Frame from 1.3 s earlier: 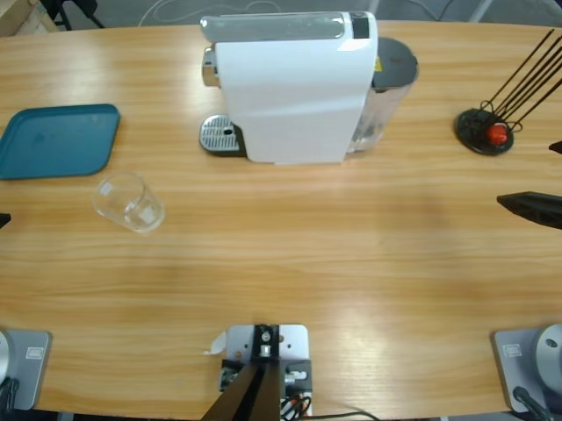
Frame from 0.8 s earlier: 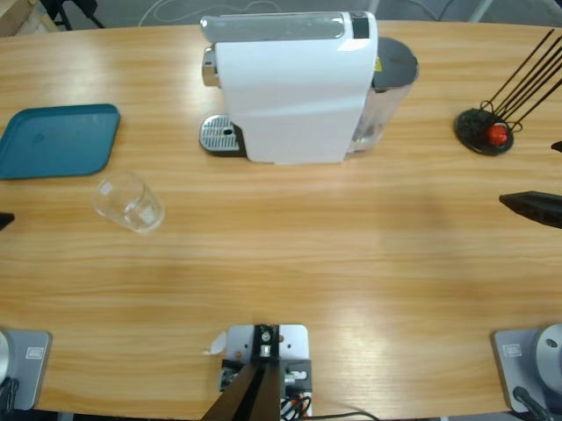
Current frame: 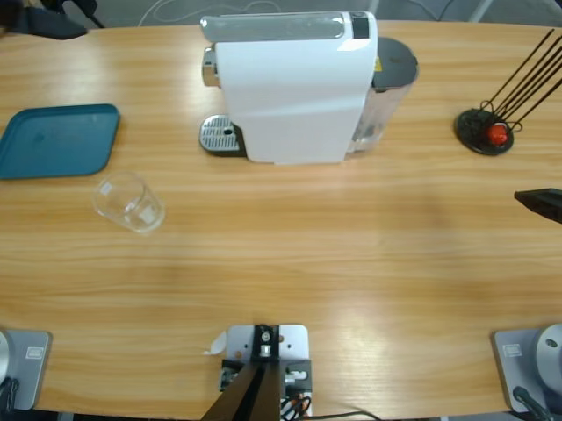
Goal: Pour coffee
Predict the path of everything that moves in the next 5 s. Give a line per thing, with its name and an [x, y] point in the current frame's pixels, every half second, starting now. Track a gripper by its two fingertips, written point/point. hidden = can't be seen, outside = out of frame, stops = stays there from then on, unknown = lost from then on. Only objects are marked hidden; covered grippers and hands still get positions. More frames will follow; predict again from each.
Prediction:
silver coffee machine lid: [272, 27] [272, 27] [272, 27] [272, 27] [286, 22] [339, 11] stops
robot's left gripper: [47, 12]/outside [143, 15]/outside outside [191, 8]/[191, 8] outside outside outside outside outside outside outside
robot's right gripper: [532, 190]/outside [531, 190]/outside [531, 190]/outside [532, 190]/outside [532, 189]/outside [532, 188]/outside outside [531, 121]/outside [493, 131]/[549, 138] [484, 137]/[534, 146] [481, 139]/[526, 147]

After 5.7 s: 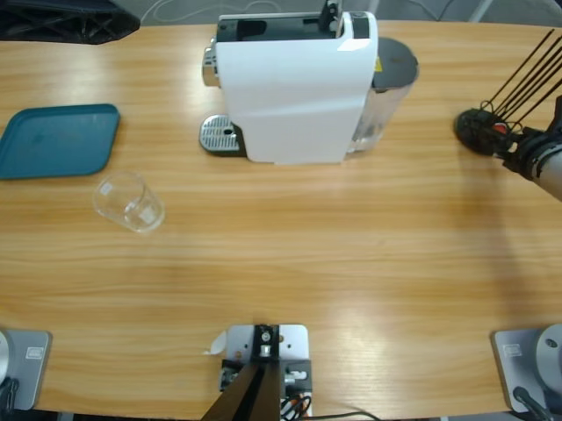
red coffee capsule: [497, 134] [500, 133] [502, 130] [519, 117] [498, 135] stops
robot's left gripper: outside outside outside outside outside/[79, 5] outside/[82, 12] outside/[82, 12] outside/[82, 12] outside/[83, 17] outside/[84, 24] outside/[85, 29]
robot's right gripper: [486, 139]/[521, 145] [501, 142]/[506, 143] [501, 141]/[506, 142] [521, 129]/[521, 129] [509, 105]/outside [496, 112]/[544, 120] [493, 129]/[540, 137] [489, 142]/[527, 148] [491, 139]/[522, 144] [502, 142]/[513, 144] [507, 140]/[507, 140]

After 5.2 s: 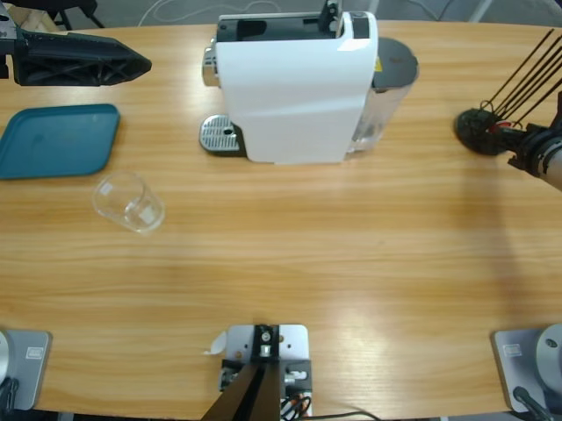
red coffee capsule: [501, 132] [536, 96] [557, 75] hidden hidden [185, 16] [203, 13] [221, 11] [237, 10] [243, 15] [241, 20]
robot's left gripper: outside/[85, 29] outside/[87, 33] outside/[101, 48] outside/[117, 52] outside outside outside outside outside outside outside
robot's right gripper: [507, 139]/[507, 139] [530, 117]/[530, 117] outside outside [372, 2]/[372, 2] [205, 10]/[205, 10] outside outside [245, 11]/[245, 11] [252, 15]/[252, 15] [244, 54]/outside

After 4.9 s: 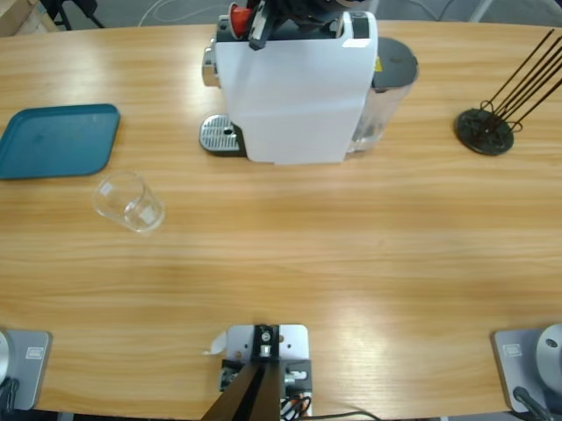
silver coffee machine lid: [339, 11] [339, 11] [339, 11] [339, 11] [337, 10] [328, 10] [312, 9] [292, 17] [272, 27] stops
robot's left gripper: outside outside outside outside outside outside outside outside outside outside outside/[26, 208]
robot's right gripper: [243, 44]/outside [248, 41]/outside [227, 24]/[227, 24] [389, 23]/[389, 23] outside outside outside [224, 21]/[224, 21] [188, 29]/[255, 36] outside [355, 127]/[412, 97]

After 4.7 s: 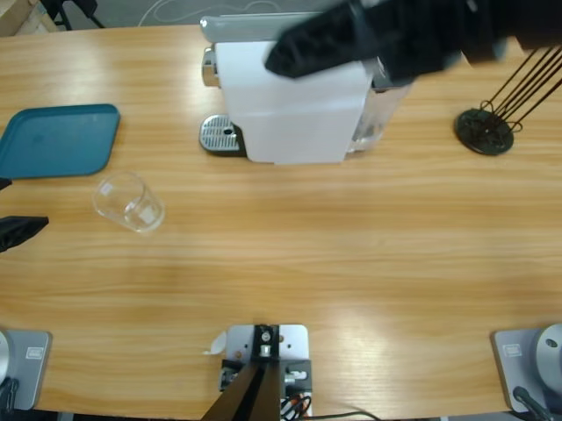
clear glass cup: [129, 203] [129, 203] [129, 203] [129, 203] [129, 203] [126, 201] [136, 175] [136, 175] [130, 174] [112, 176] [104, 177]
robot's left gripper: outside [18, 184]/[55, 212] [53, 198]/[93, 221] [74, 199]/[115, 221] [90, 203]/[131, 222] [102, 202]/[128, 212] [90, 198]/[134, 215] [93, 189]/[134, 215] [89, 159]/[134, 183] [101, 158]/[146, 179] [22, 148]/[68, 176]
robot's right gripper: [276, 56]/[347, 36] [381, 141]/[436, 111] [386, 140]/[441, 118] [384, 142]/[439, 123] [380, 139]/[435, 121] [379, 138]/[435, 121] [378, 137]/[433, 120] [373, 135]/[429, 118] [365, 141]/[421, 125] [361, 143]/[417, 126] [355, 134]/[412, 119]

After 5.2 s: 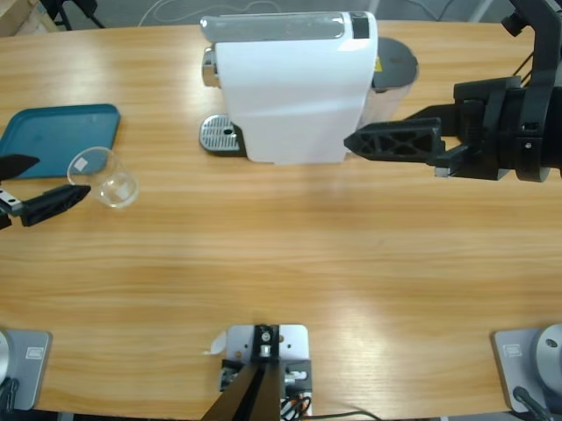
clear glass cup: [104, 177] [104, 177] [104, 177] [104, 177] [104, 177] [114, 168] [128, 151] [148, 112] [190, 111] [210, 111] [210, 112]
robot's left gripper: [11, 156]/[57, 184] [24, 162]/[75, 186] [46, 153]/[96, 173] [64, 156]/[112, 172] [80, 161]/[114, 170] [96, 170]/[96, 170] [105, 136]/[105, 136] [122, 69]/[122, 69] [191, 91]/[191, 91] [202, 82]/[207, 101] [199, 76]/[210, 115]
robot's right gripper: [355, 134]/[412, 119] [355, 135]/[412, 120] [354, 137]/[411, 121] [354, 137]/[411, 121] [354, 138]/[411, 122] [354, 140]/[411, 124] [361, 164]/[415, 129] [437, 135]/[498, 92] [496, 150]/[557, 101] [515, 148]/outside [516, 146]/outside

